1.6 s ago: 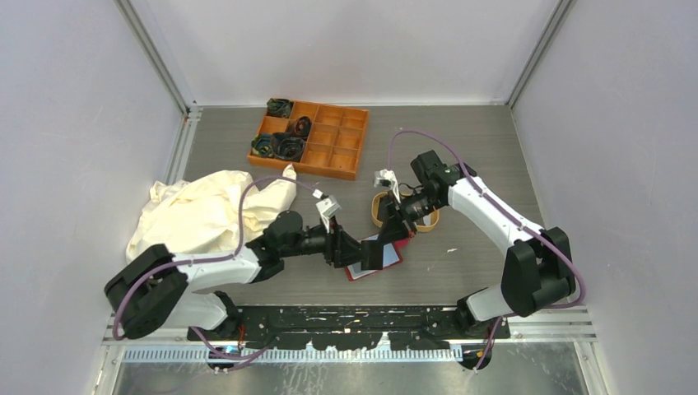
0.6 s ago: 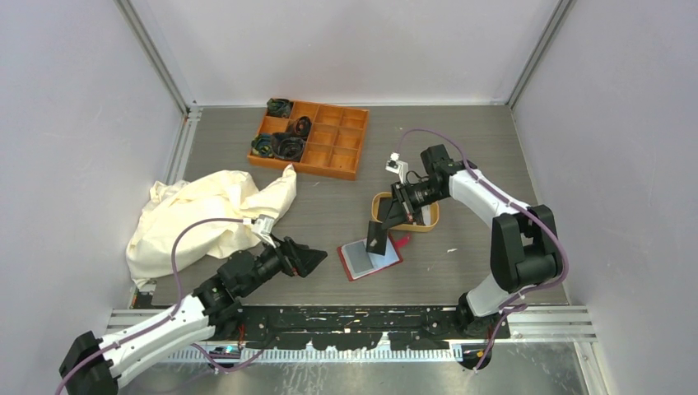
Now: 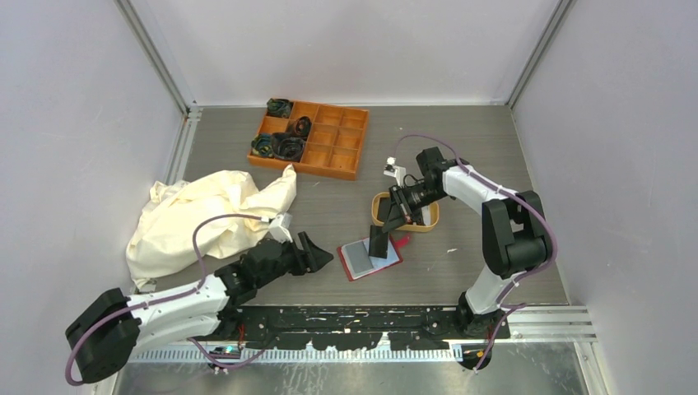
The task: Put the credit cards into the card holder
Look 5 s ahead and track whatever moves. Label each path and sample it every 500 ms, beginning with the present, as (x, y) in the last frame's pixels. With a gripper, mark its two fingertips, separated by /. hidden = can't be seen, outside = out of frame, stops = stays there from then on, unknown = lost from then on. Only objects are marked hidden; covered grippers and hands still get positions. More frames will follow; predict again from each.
robot's left gripper: (317, 256)/(331, 254) (328, 259)/(344, 257) (337, 255)/(350, 253) (338, 249)/(345, 249) (329, 249)/(344, 252) (332, 261)/(348, 263) (335, 261)/(348, 262) (339, 254)/(347, 255) stops

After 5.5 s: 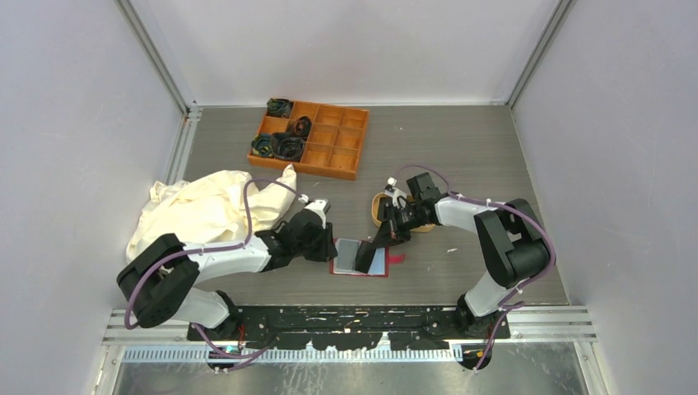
robot's left gripper: (328, 250)/(336, 251) (328, 252)/(336, 254) (331, 253)/(339, 255) (334, 251)/(341, 254) (335, 251)/(343, 253) (334, 250)/(342, 252) (335, 250)/(342, 252) (336, 250)/(343, 252) (337, 249)/(344, 251) (336, 248)/(345, 250) (341, 243)/(351, 247)

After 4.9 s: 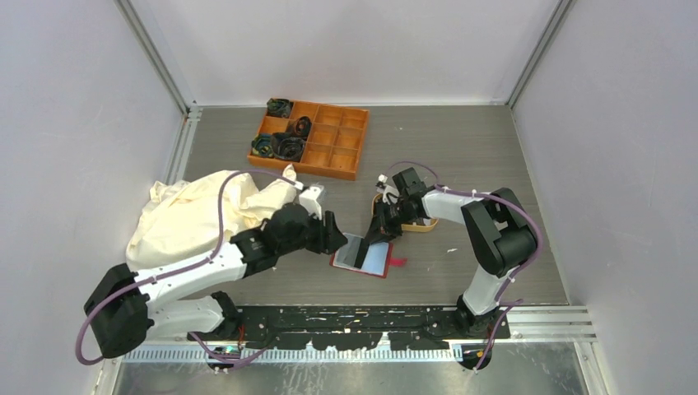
black credit card: (357, 252) hidden hidden hidden hidden (345, 248) stops
robot's left gripper: (335, 236)/(347, 240) (374, 259)/(380, 262) (365, 251)/(375, 255) (354, 248)/(366, 252) (328, 241)/(341, 245) (308, 243)/(314, 244) (321, 246)/(324, 247) (325, 250)/(328, 250) (306, 243)/(319, 245) (309, 190)/(335, 200) (363, 154)/(382, 149)
robot's right gripper: (366, 242)/(368, 243) (365, 241)/(367, 242) (363, 241)/(368, 242) (362, 238)/(371, 239) (366, 236)/(370, 235) (364, 251)/(365, 251) (355, 246)/(355, 246) (350, 246)/(350, 246) (377, 201)/(380, 198) (387, 176)/(411, 161) (394, 182)/(413, 175)

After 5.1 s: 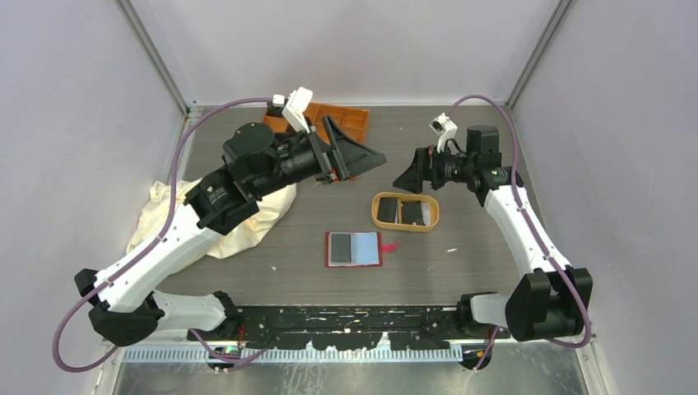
silver-white credit card: (399, 212) (399, 212) (399, 212) (399, 212) (399, 212) (396, 212) (391, 213) (386, 215) stops
yellow oval tray: (406, 212) (406, 212) (406, 212) (406, 212) (406, 212) (404, 212) (399, 213) (394, 214) stops
robot's left gripper: (365, 160)/(384, 155) (364, 169)/(380, 166) (358, 164)/(375, 169) (329, 169)/(357, 181) (347, 196)/(361, 201) (358, 213)/(368, 214) (363, 216)/(371, 216) stops
robot's right gripper: (395, 182)/(413, 175) (395, 188)/(413, 182) (394, 189)/(410, 182) (393, 190)/(406, 189) (395, 205)/(405, 207) (387, 207)/(395, 210) (382, 201)/(386, 204) (380, 205)/(384, 208) (375, 205)/(377, 207) (371, 207)/(375, 211) (367, 214)/(373, 217)

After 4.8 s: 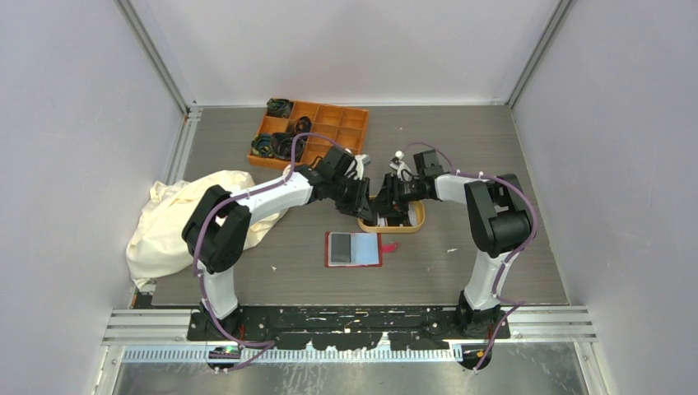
silver-white credit card: (382, 216) (382, 216) (382, 216) (384, 215) (387, 212) (387, 207) (382, 204) (370, 235) (369, 245) (367, 248) (356, 254)
robot's left gripper: (366, 217)/(373, 218) (368, 215)/(375, 215) (358, 197)/(365, 197) (359, 198)/(365, 197) (359, 198)/(365, 198) (357, 193)/(366, 193) (344, 202)/(353, 208) (349, 229)/(354, 239) (359, 242)/(360, 244) (357, 243)/(359, 246) (343, 250)/(344, 250)
robot's right gripper: (368, 212)/(373, 216) (367, 215)/(372, 217) (371, 214)/(375, 216) (377, 211)/(381, 213) (385, 212)/(385, 212) (404, 202)/(404, 202) (389, 202)/(389, 202) (375, 234)/(375, 234) (373, 243)/(373, 243) (372, 245)/(372, 245) (379, 240)/(380, 232)

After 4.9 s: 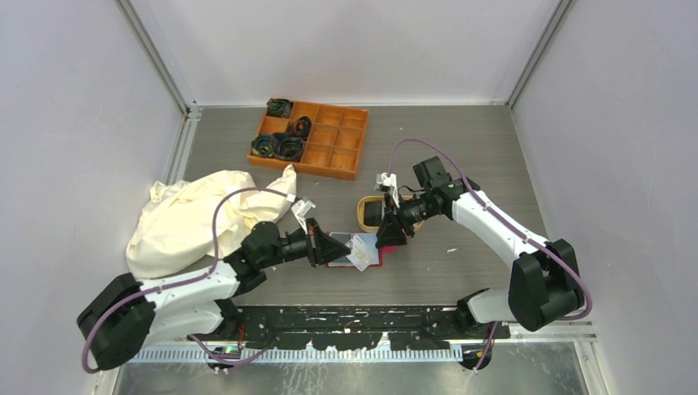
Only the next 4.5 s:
silver-white credit card: (359, 253) (335, 262) (336, 260) (341, 247) (340, 248) (340, 249) (343, 249) (346, 250) stops
yellow oval tray: (392, 214) (392, 214) (392, 200) (392, 194) stops
robot's left gripper: (349, 248)/(349, 248) (325, 258)/(325, 258) (326, 254)/(327, 254) (333, 240)/(333, 240) (334, 238)/(334, 238) (333, 242)/(333, 241) (336, 239)/(336, 239) (339, 242)/(340, 242) stops
robot's right gripper: (376, 244)/(377, 235) (385, 239)/(386, 238) (392, 215)/(393, 214) (381, 234)/(383, 229) (376, 255)/(376, 249) stops

